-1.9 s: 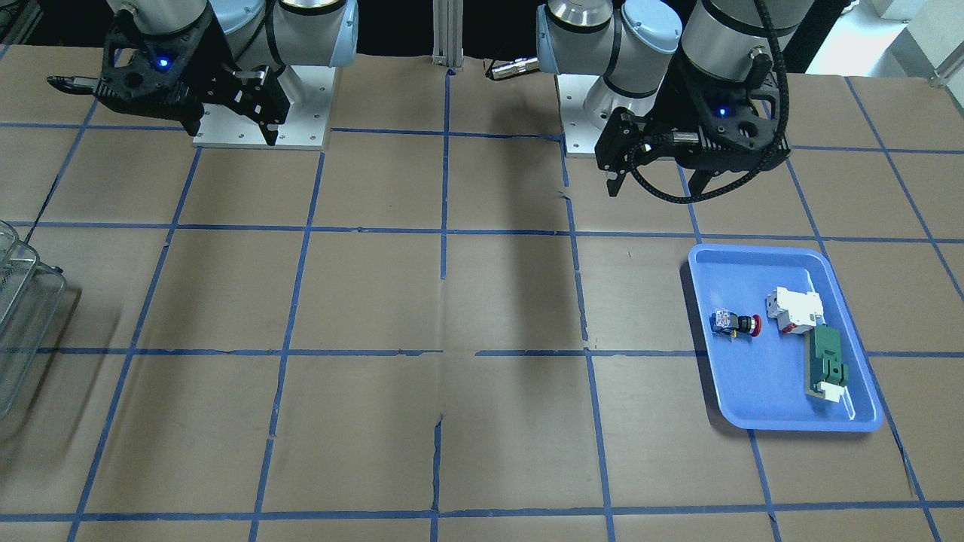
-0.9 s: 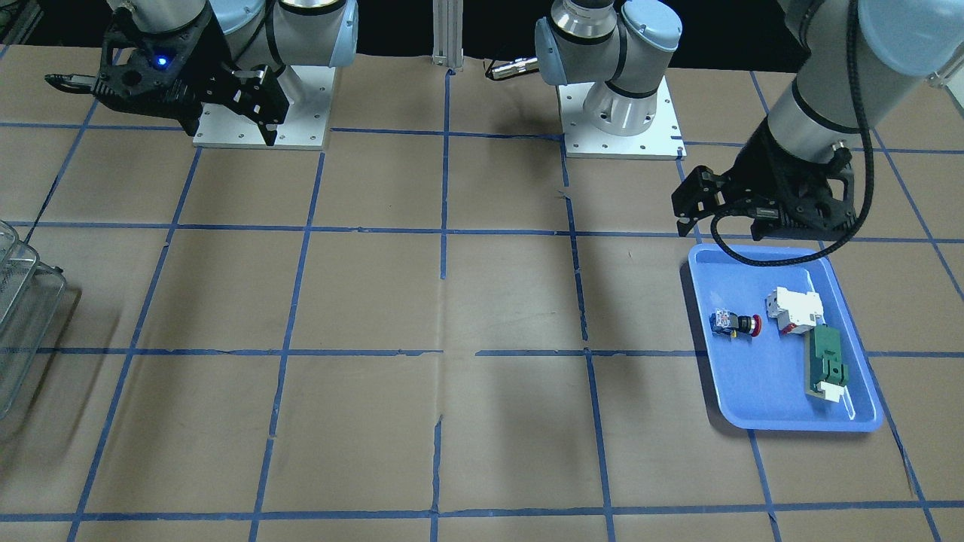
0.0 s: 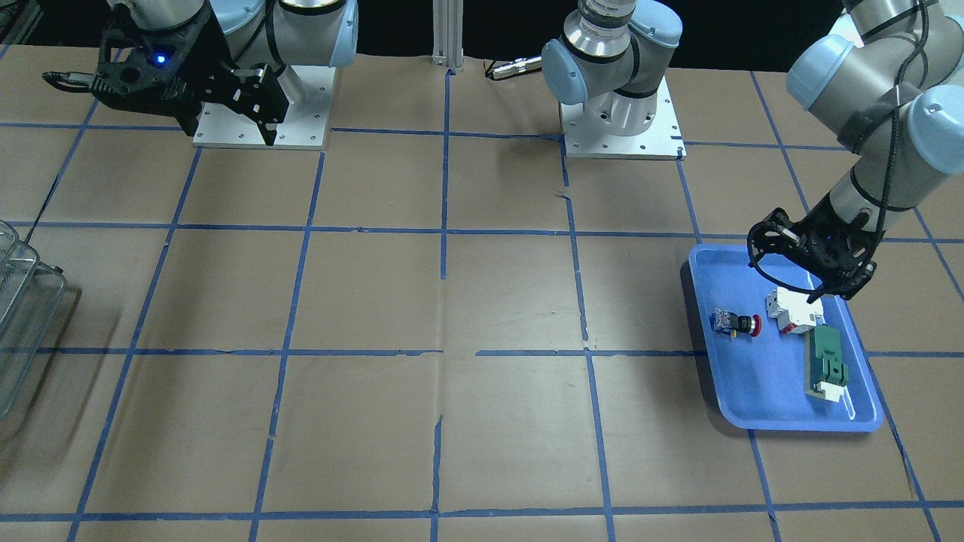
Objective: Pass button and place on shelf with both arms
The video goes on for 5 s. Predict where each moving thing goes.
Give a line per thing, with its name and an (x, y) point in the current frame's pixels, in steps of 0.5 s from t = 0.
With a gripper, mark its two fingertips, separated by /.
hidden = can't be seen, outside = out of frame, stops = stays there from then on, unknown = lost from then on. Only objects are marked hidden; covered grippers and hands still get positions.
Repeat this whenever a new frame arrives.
red-capped push button: (735, 324) (735, 324) (735, 324) (735, 324) (735, 324) (737, 327) (723, 327) (664, 314) (578, 270) (489, 222) (448, 197)
robot's left gripper: (803, 300)/(750, 267) (787, 331)/(763, 283) (765, 353)/(760, 306) (750, 354)/(746, 307) (743, 348)/(737, 312) (746, 344)/(743, 327) (735, 345)/(730, 325) (679, 329)/(673, 306) (578, 284)/(573, 260) (484, 233)/(482, 211) (459, 206)/(458, 184)
robot's right gripper: (267, 142)/(196, 132) (269, 147)/(196, 145) (280, 151)/(205, 160) (295, 144)/(230, 180) (289, 161)/(246, 216) (299, 150)/(262, 211) (315, 143)/(283, 206) (318, 149)/(290, 211) (323, 146)/(293, 210) (322, 147)/(290, 211) (330, 142)/(300, 206)

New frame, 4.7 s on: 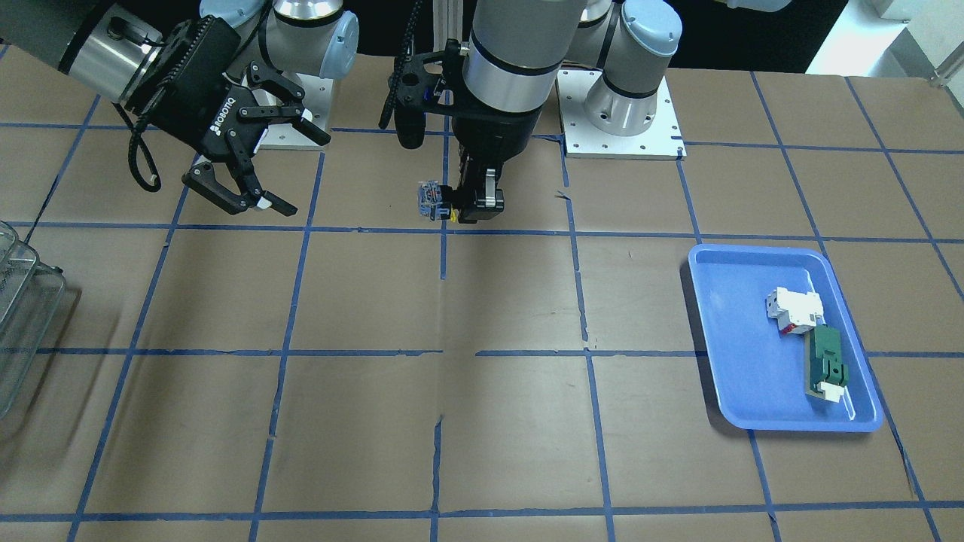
red-capped push button: (450, 202) (447, 193) (443, 184) (444, 184) (444, 183) (444, 183) (444, 180) (444, 175) stops
robot's left gripper: (467, 219)/(465, 197) (458, 203)/(456, 182) (459, 204)/(457, 182) (460, 204)/(458, 182) (461, 203)/(459, 181) (461, 203)/(459, 181) (460, 200)/(458, 179) (461, 196)/(459, 175) (462, 193)/(460, 172) (462, 194)/(460, 171) (467, 204)/(461, 147)
robot's right gripper: (324, 146)/(292, 210) (334, 140)/(307, 203) (361, 129)/(342, 190) (395, 137)/(384, 201) (413, 135)/(407, 200) (425, 135)/(421, 199) (429, 132)/(425, 195) (430, 133)/(427, 195) (436, 146)/(434, 185) stops

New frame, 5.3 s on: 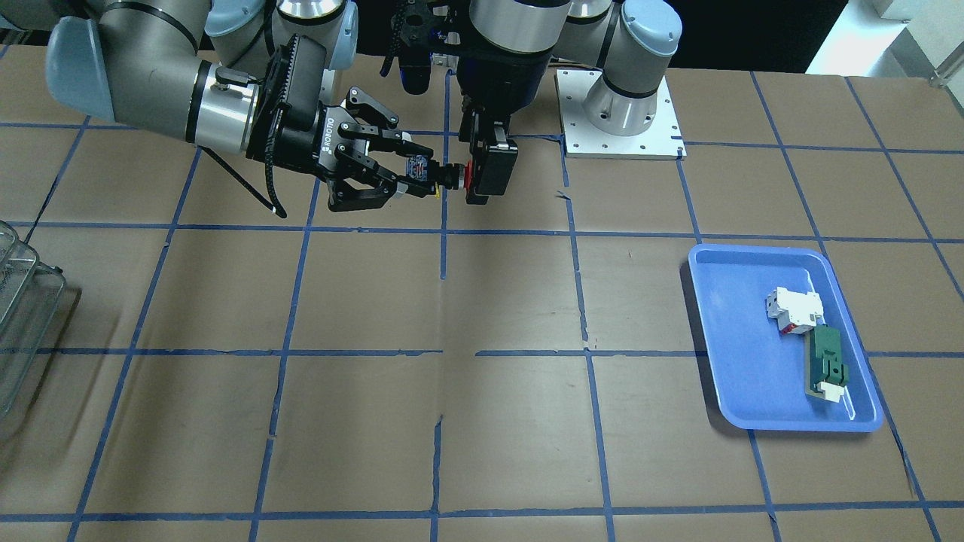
red-capped push button: (440, 175) (299, 202) (159, 229) hidden hidden hidden hidden hidden hidden hidden hidden
robot's left gripper: (476, 200)/(468, 143) (563, 203)/(535, 144) (659, 226)/(587, 183) (701, 236)/(617, 223) (705, 242)/(620, 232) (707, 243)/(621, 233) (708, 242)/(622, 233) (709, 243)/(623, 233) (714, 244)/(628, 234) stops
robot's right gripper: (428, 159)/(425, 188) (354, 193)/(345, 222) (177, 218)/(153, 244) (21, 199)/outside outside outside outside outside outside outside (71, 182)/outside

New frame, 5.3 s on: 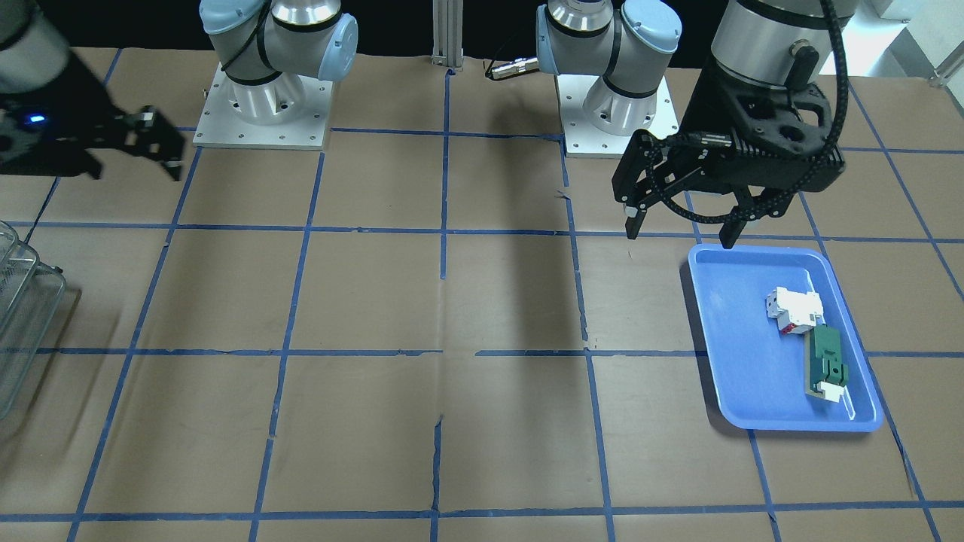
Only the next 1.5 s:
robot's right gripper: (174, 174)/(101, 172) (279, 165)/(210, 158) (273, 157)/(204, 148) (265, 147)/(196, 136)

